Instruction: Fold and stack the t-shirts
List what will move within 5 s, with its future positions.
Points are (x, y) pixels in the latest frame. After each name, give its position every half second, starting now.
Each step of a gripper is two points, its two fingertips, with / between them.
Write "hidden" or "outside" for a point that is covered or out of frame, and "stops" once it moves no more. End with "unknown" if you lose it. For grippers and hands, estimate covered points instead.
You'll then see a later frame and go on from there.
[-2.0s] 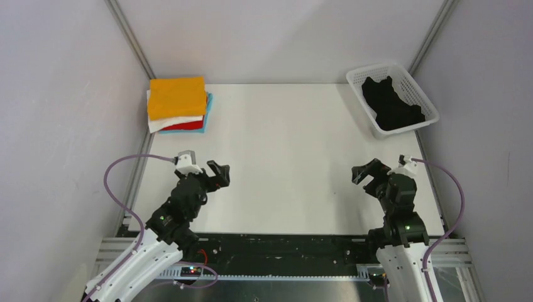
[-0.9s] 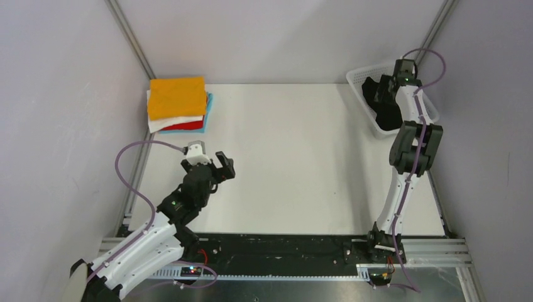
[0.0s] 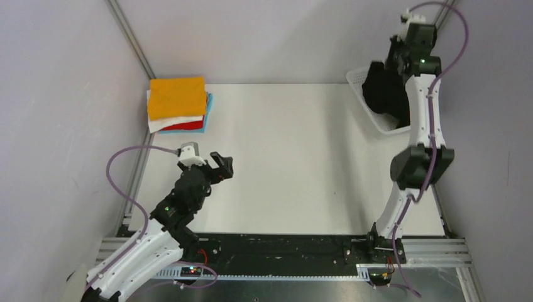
black t-shirt: (388, 93) (313, 104) (276, 189) (280, 193) (281, 193) (281, 187) (281, 183) (281, 150) (270, 164) (262, 169) (261, 168)
robot's left gripper: (208, 162)/(230, 157) (207, 171)/(226, 164) (207, 177)/(227, 169) (225, 189)/(245, 185) (246, 202)/(247, 201) (244, 184)/(244, 184) (239, 182)/(239, 182) (210, 144)/(210, 144) (162, 141)/(162, 141) (203, 139)/(216, 136) (206, 143)/(228, 135)
robot's right gripper: (387, 62)/(390, 62) (326, 36)/(329, 35) (316, 125)/(321, 124) (341, 147)/(365, 155) (330, 161)/(353, 166) (328, 162)/(352, 166) (342, 167)/(343, 167) (367, 127)/(367, 127) (401, 138)/(401, 138) (349, 162)/(357, 165) (350, 147)/(374, 156)

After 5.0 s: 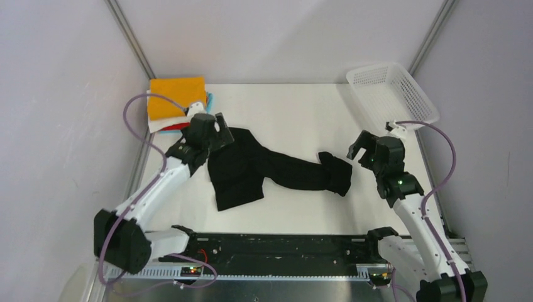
black t-shirt: (261, 168) (261, 168) (261, 168) (262, 167) (266, 166) (280, 155) (286, 174) (274, 197) (270, 202) stops
robot's left gripper: (206, 143)/(228, 134) (213, 208)/(234, 200) (235, 197)/(235, 197) (229, 192)/(229, 192) (225, 182)/(225, 182) (171, 134)/(171, 134) (106, 128)/(106, 128) (133, 114)/(133, 114) (206, 149)/(206, 149) (210, 149)/(210, 149) (213, 148)/(213, 148)
robot's right gripper: (351, 147)/(374, 156) (322, 159)/(346, 157) (314, 159)/(335, 155) (321, 157)/(332, 155) (330, 150)/(330, 150) (387, 107)/(387, 107) (452, 104)/(452, 104) (416, 99)/(416, 99) (345, 145)/(363, 150) (304, 170)/(327, 165) (301, 244)/(314, 231)

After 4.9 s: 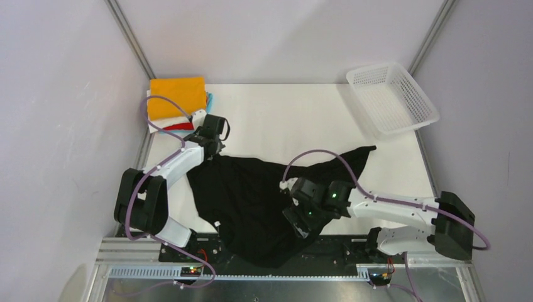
black t-shirt: (270, 202) (270, 202) (270, 201) (268, 198) (267, 198) (267, 198) (267, 198) (265, 194) (250, 178) (261, 167) (260, 190)
robot's left gripper: (212, 148)/(212, 148) (212, 148)/(212, 148) (211, 148)/(211, 148) (208, 148)/(208, 148) (207, 147)/(207, 147) (205, 143)/(205, 143) (205, 143)/(205, 143) (200, 136)/(200, 136) (175, 109)/(175, 109) (93, 109)/(93, 109) (57, 133)/(57, 133)
robot's right gripper: (298, 233)/(312, 220) (305, 241)/(315, 231) (314, 229)/(314, 228) (320, 211)/(321, 211) (315, 217)/(316, 216) (312, 215)/(316, 214) (314, 214)/(317, 213) (326, 195)/(329, 194) (347, 150)/(347, 150) (414, 112)/(414, 112) (452, 116)/(452, 116)

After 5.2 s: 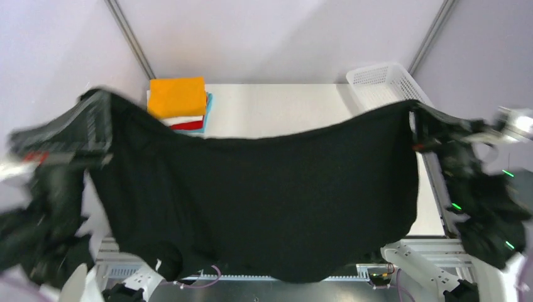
black t-shirt: (257, 200) (273, 188) (278, 188) stops
robot's left gripper: (108, 83)/(108, 83) (219, 103)/(237, 101) (212, 100)/(234, 96) (222, 149)/(243, 143) (217, 148)/(234, 138) (212, 144)/(228, 133) (231, 114)/(247, 103) (233, 128)/(249, 116) (235, 122)/(250, 110) (242, 105)/(255, 92) (235, 87)/(251, 76)
robot's right gripper: (415, 99)/(415, 99) (355, 114)/(366, 117) (338, 112)/(361, 119) (320, 149)/(341, 155) (324, 150)/(342, 159) (326, 148)/(344, 157) (313, 151)/(333, 155) (312, 155)/(333, 159) (314, 155)/(334, 160) stops

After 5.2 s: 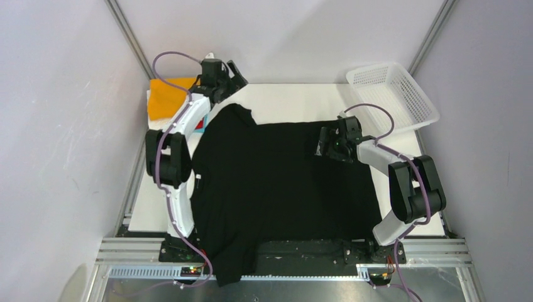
black t-shirt: (277, 185) (277, 185) (277, 184) (277, 184) (277, 178) (277, 159) (277, 153) stops
robot's left gripper: (230, 94)/(246, 82) (237, 117)/(253, 105) (246, 100)/(260, 88) (222, 143)/(241, 134) (224, 153)/(243, 144) (222, 130)/(240, 121) (225, 131)/(245, 125) (232, 183)/(255, 184) (226, 229)/(244, 231) (233, 225)/(233, 225) (234, 225)/(234, 225)
robot's right gripper: (316, 153)/(336, 158) (315, 154)/(336, 159) (319, 153)/(340, 158) (324, 151)/(345, 157) (323, 147)/(344, 153) (321, 123)/(340, 129) (324, 130)/(345, 135) (341, 160)/(363, 169) (346, 161)/(367, 172) (352, 164)/(372, 177) (356, 180)/(368, 193)

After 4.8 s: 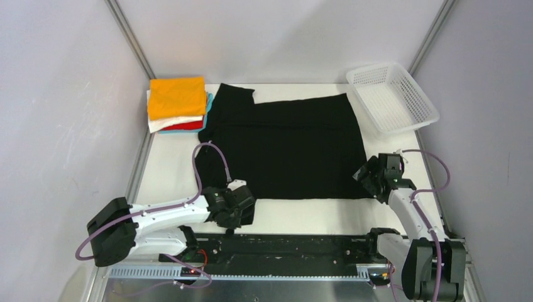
black t-shirt: (277, 153) (277, 153) (277, 155) (277, 158) (277, 157) (277, 150) (277, 145) (277, 144) (277, 144) (277, 145) (282, 162)
robot's left gripper: (233, 225)/(233, 225) (235, 226)/(235, 226) (236, 238)/(236, 238) (235, 244)/(235, 244) (237, 195)/(237, 195) (230, 162)/(230, 162) (232, 144)/(232, 144) (222, 118)/(242, 129) (226, 149)/(248, 147) (223, 170)/(244, 164) (224, 191)/(243, 183)
robot's right gripper: (356, 177)/(372, 192) (360, 186)/(361, 186) (372, 188)/(372, 188) (369, 193)/(369, 193) (367, 183)/(367, 183) (366, 160)/(366, 160) (364, 153)/(364, 153) (360, 142)/(367, 149) (327, 147)/(348, 156) (324, 157)/(343, 166) (329, 183)/(349, 193)

